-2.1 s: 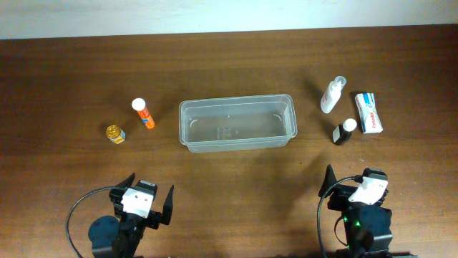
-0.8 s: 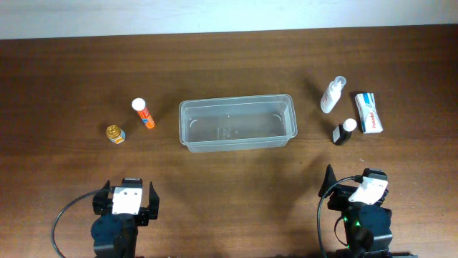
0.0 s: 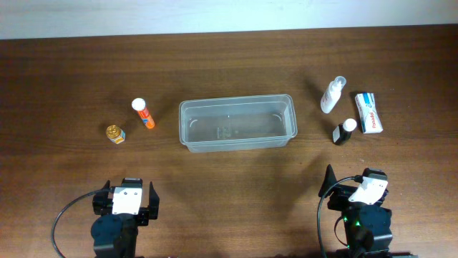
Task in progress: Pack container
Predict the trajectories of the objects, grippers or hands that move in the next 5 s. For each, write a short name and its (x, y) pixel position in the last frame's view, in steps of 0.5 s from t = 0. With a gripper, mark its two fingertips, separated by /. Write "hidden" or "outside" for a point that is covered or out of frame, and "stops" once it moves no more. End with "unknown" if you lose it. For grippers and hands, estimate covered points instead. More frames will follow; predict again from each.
robot's right gripper: (330, 167)/(365, 173) (330, 167)/(365, 173) (335, 166)/(372, 174) (315, 160)/(343, 162) (304, 159)/(333, 147) (302, 126)/(336, 124) (317, 126)/(356, 128) (319, 134)/(358, 130) (318, 134)/(356, 129) (311, 136)/(347, 127) (313, 133)/(348, 124)

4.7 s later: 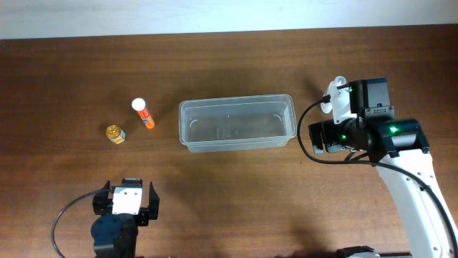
robot's right gripper: (312, 135)/(348, 126) (320, 132)/(356, 123) (329, 135)/(363, 130) (324, 137)/(355, 132) (327, 134)/(356, 129) (330, 133)/(358, 129) (332, 132)/(358, 130) (334, 131)/(355, 129) (334, 132)/(351, 130) (339, 130)/(345, 130) (340, 131)/(345, 131)

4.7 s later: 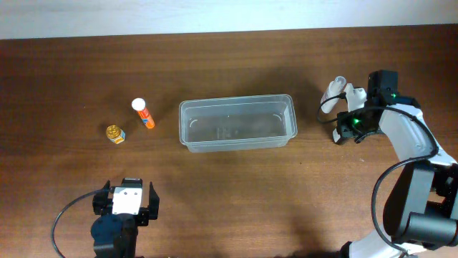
dark bottle with white cap: (344, 132) (339, 122) (333, 112) (302, 100) (286, 98) (284, 102) (282, 106) (281, 108) (279, 110) stops
robot's right gripper: (339, 130)/(345, 129) (341, 123)/(346, 122) (338, 105)/(343, 105) (291, 94)/(297, 93) (280, 99)/(286, 98) (278, 103)/(284, 102) (276, 101)/(282, 100) (275, 101)/(280, 100) (274, 104)/(279, 104) (273, 110)/(278, 110) (272, 109)/(278, 108)

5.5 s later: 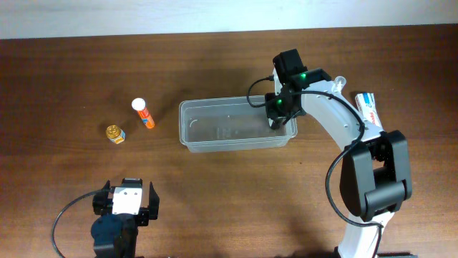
white spray bottle: (333, 95) (333, 95) (333, 95) (333, 95) (333, 95) (333, 95) (333, 95) (333, 95) (333, 96) (334, 97) (335, 76)
robot's right gripper: (272, 114)/(278, 113) (270, 111)/(278, 110) (270, 112)/(282, 111) (283, 82)/(304, 79) (341, 65)/(375, 70) (328, 77)/(358, 80) (325, 84)/(349, 85) (322, 89)/(345, 91) (329, 90)/(337, 90) (332, 95)/(337, 95) (334, 69)/(340, 70)

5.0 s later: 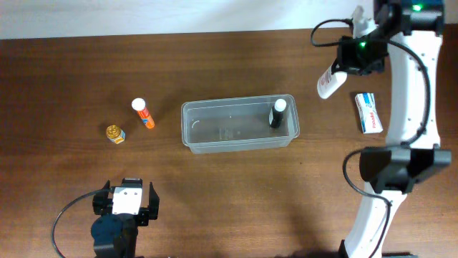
white spray bottle: (335, 76) (309, 75) (286, 100) (273, 108) (267, 111) (262, 114) (263, 114) (265, 114) (267, 113) (266, 113) (263, 114)
robot's right gripper: (334, 69)/(340, 70) (305, 72)/(312, 71) (280, 94)/(286, 93) (268, 104)/(273, 104) (264, 106)/(270, 105) (254, 111)/(262, 109) (257, 109)/(266, 107) (259, 106)/(268, 104) (262, 105)/(274, 102) (263, 104)/(275, 102) (263, 90)/(279, 87)

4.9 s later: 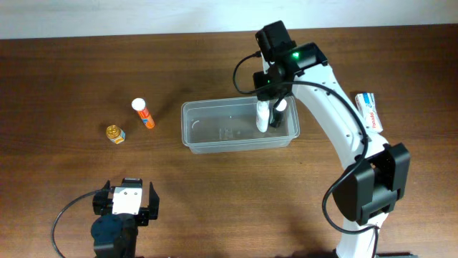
robot's right gripper: (263, 92)/(276, 89) (292, 69)/(329, 68) (353, 75)/(393, 84) (378, 76)/(417, 91) (372, 79)/(408, 92) (369, 85)/(406, 95) (373, 90)/(410, 98) (378, 92)/(415, 99) (372, 99)/(408, 103) (366, 97)/(400, 99) (365, 96)/(400, 98)

